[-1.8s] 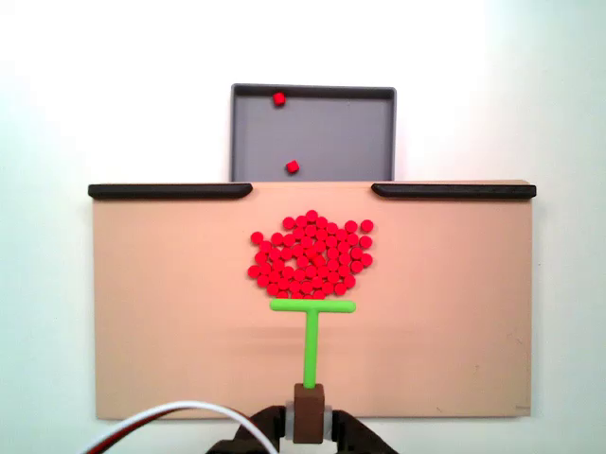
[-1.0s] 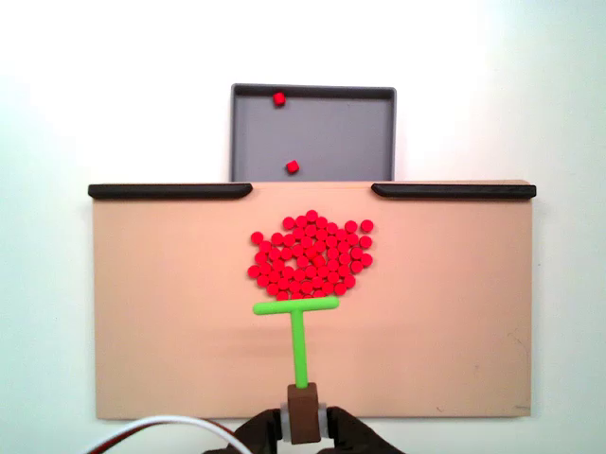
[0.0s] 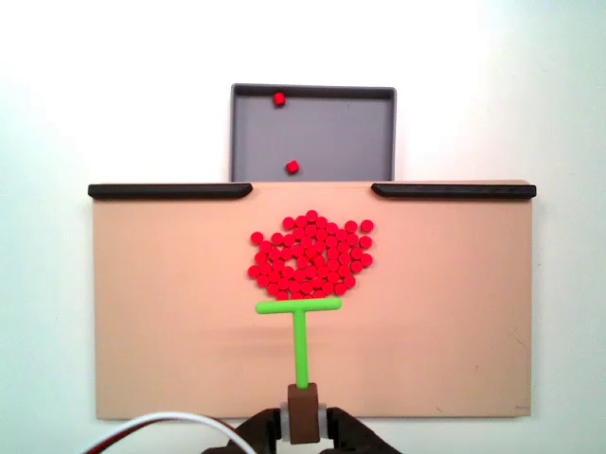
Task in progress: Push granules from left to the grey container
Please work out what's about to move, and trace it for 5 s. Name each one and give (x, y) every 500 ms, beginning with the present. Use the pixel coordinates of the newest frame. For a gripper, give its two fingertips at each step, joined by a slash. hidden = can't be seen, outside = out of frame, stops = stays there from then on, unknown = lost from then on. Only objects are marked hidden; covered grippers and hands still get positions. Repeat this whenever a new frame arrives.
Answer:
green T-shaped pusher with brown handle: (301, 371) (300, 371) (266, 374) (232, 377) (203, 379) (199, 385) (194, 366) (177, 331) (167, 301) (169, 285) (180, 280)
black robot gripper: (283, 415)/(324, 414) (282, 415)/(323, 414) (242, 416)/(282, 421) (201, 418)/(241, 428) (164, 414)/(201, 434) (153, 408)/(181, 435) (146, 379)/(166, 409) (131, 334)/(143, 366) (122, 297)/(129, 331) (125, 281)/(131, 313) (137, 276)/(143, 306)

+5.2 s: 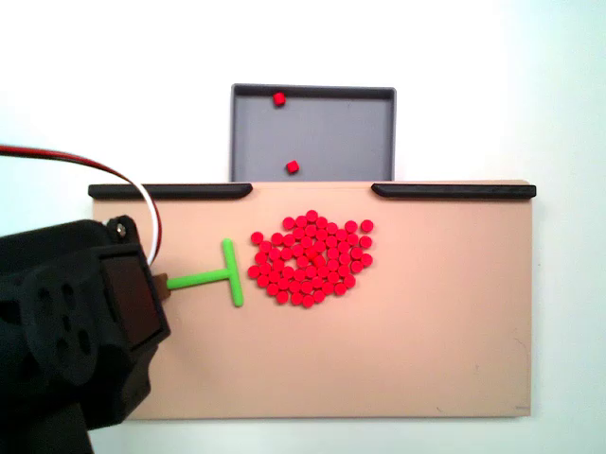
green T-shaped pusher with brown handle: (186, 280) (196, 277) (205, 275) (209, 271) (214, 267) (219, 265) (224, 263) (189, 271) (98, 295) (243, 359) (309, 367)
black robot gripper: (144, 275)/(150, 305) (154, 270)/(160, 301) (164, 266)/(170, 297) (169, 265)/(176, 295) (175, 263)/(183, 293) (181, 261)/(190, 291) (188, 259)/(197, 288) (147, 273)/(163, 305) (42, 311)/(72, 348) (212, 402)/(253, 413) (291, 411)/(329, 412)

